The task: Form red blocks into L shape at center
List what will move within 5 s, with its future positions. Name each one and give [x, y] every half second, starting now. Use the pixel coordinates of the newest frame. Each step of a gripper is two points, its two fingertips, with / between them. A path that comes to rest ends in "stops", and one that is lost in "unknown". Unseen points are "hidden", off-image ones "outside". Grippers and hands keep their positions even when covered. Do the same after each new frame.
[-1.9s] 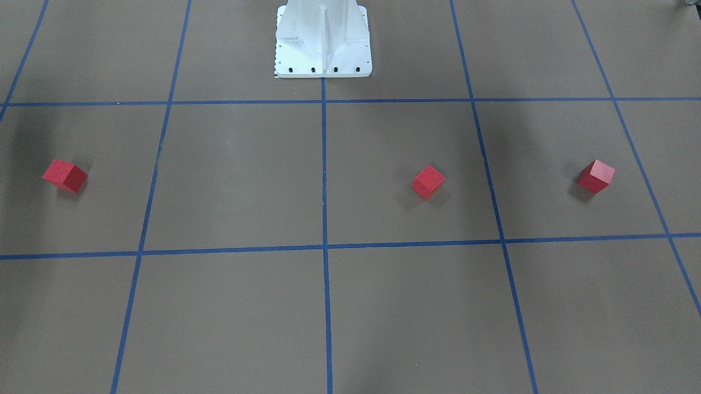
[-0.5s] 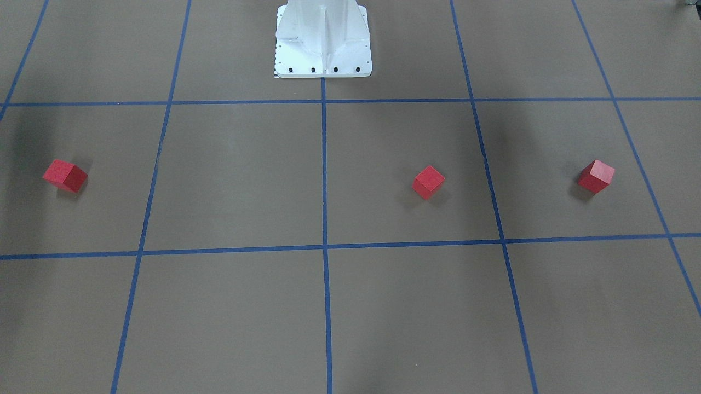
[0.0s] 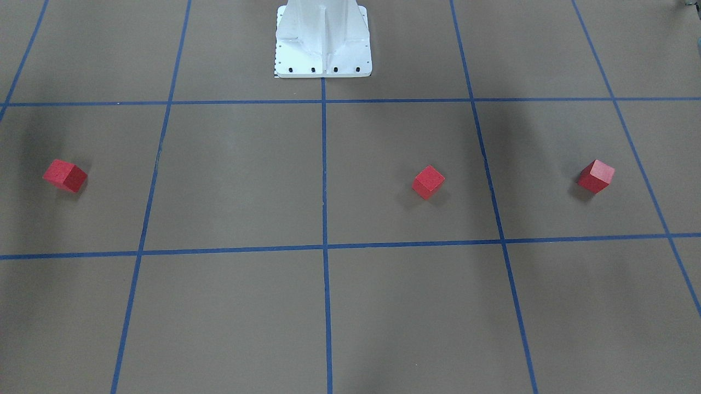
red cube block: [66, 176] [66, 176] [66, 176] [66, 176] [68, 176] [69, 175] [71, 175] [165, 171] [261, 166] [295, 166] [310, 166]
robot's left gripper: outside outside outside/[700, 166] stops
robot's right gripper: outside outside [37, 170]/outside [62, 172]/[22, 168] [71, 174]/[34, 166] [77, 175]/[41, 167] [81, 173]/[61, 169] [160, 177]/[139, 174] [275, 166]/[252, 163] [331, 164]/[309, 163] [334, 163]/[313, 162]

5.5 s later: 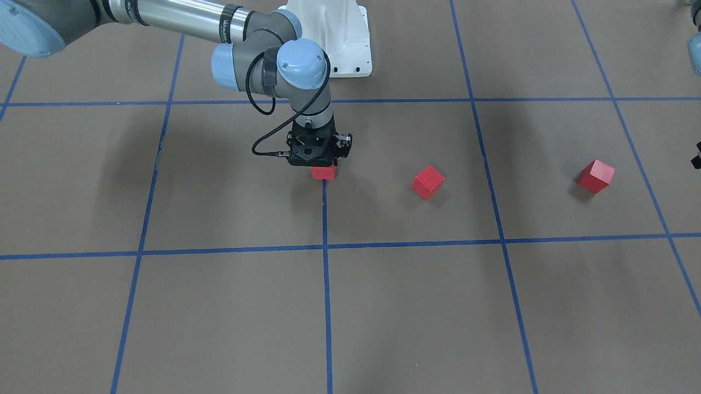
red cube block: [428, 182] [428, 182] [428, 182] [428, 182] [428, 182] [427, 182] [424, 183] [392, 189] [354, 194] [331, 190] [327, 186]
robot's left gripper: outside/[697, 166] outside/[682, 164] [624, 180]/[592, 184] [495, 179]/[466, 192] [446, 180]/[419, 197] [445, 175]/[418, 194] [431, 176]/[414, 190] [398, 177]/[379, 186] [359, 194]/[337, 198] [342, 187]/[320, 188] [338, 185]/[316, 186]
robot's right gripper: [333, 163]/[312, 163] [341, 158]/[305, 157] [295, 157]/[256, 156] [229, 181]/[188, 178] [210, 189]/[169, 186] [209, 191]/[168, 188] [209, 192]/[167, 188] [206, 193]/[165, 190] stops

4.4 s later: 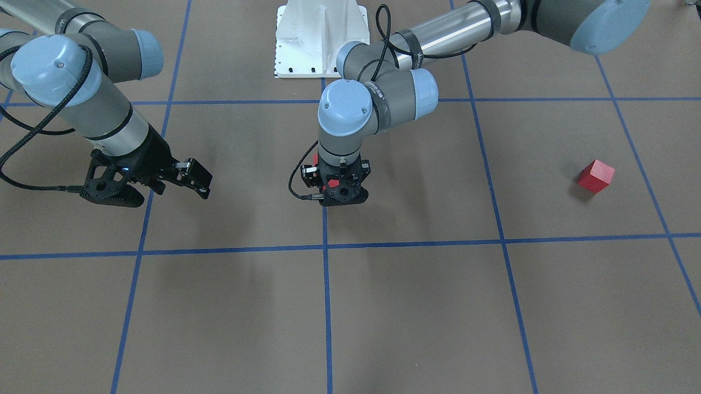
robot's left gripper: [344, 189]/[322, 190] [338, 185]/[316, 186] [338, 184]/[316, 185] [336, 181]/[314, 182] [336, 181]/[314, 181] [356, 181]/[318, 182] [454, 168]/[417, 164] [579, 167]/[540, 156] [639, 179]/[601, 160] [639, 184]/[601, 167] [635, 186]/[597, 171]

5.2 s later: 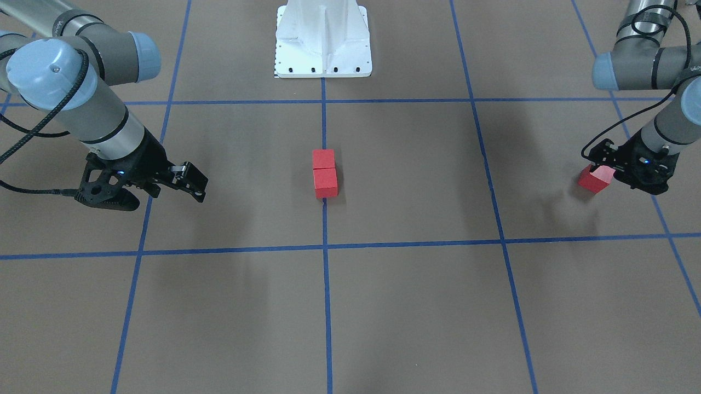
red cube block: [596, 176] [598, 178] [596, 180] [555, 177] [507, 174] [424, 171] [392, 179] [379, 180] [368, 181] [362, 180] [357, 180]
robot's left gripper: [632, 187]/[594, 171] [627, 189]/[590, 173] [622, 191]/[589, 177] [589, 188]/[569, 180] [512, 178]/[491, 175] [436, 172]/[419, 182] [404, 173]/[396, 192] [384, 169]/[380, 189] [376, 171]/[374, 191] [366, 168]/[367, 188] [361, 169]/[364, 189]

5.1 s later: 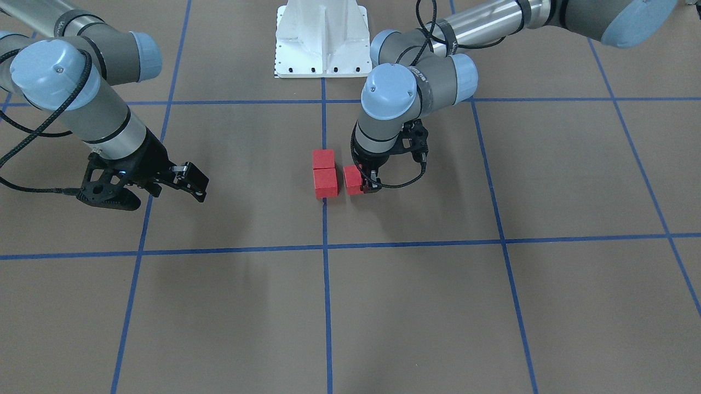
robot's left gripper: [361, 169]/[364, 189] [357, 169]/[360, 189] [354, 169]/[357, 188] [352, 168]/[355, 188] [350, 168]/[353, 187] [349, 168]/[352, 188] [348, 159]/[353, 192] [359, 149]/[358, 182] [452, 112]/[434, 135] [554, 123]/[527, 139] [686, 146]/[652, 152]
robot's right gripper: [201, 197]/[159, 193] [200, 197]/[159, 193] [199, 198]/[158, 193] [199, 198]/[157, 193] [199, 198]/[157, 193] [199, 198]/[157, 193] [199, 198]/[157, 193] [192, 201]/[150, 196] [147, 207]/[104, 201] [44, 206]/outside outside

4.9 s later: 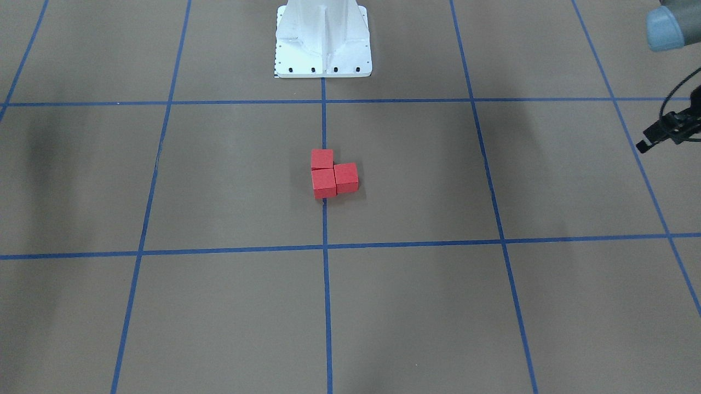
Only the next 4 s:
robot's left gripper: [672, 143]/[639, 150] outside/[694, 159] outside/[699, 161] outside/[698, 161] outside/[697, 161] outside/[696, 157] outside/[695, 156] stops

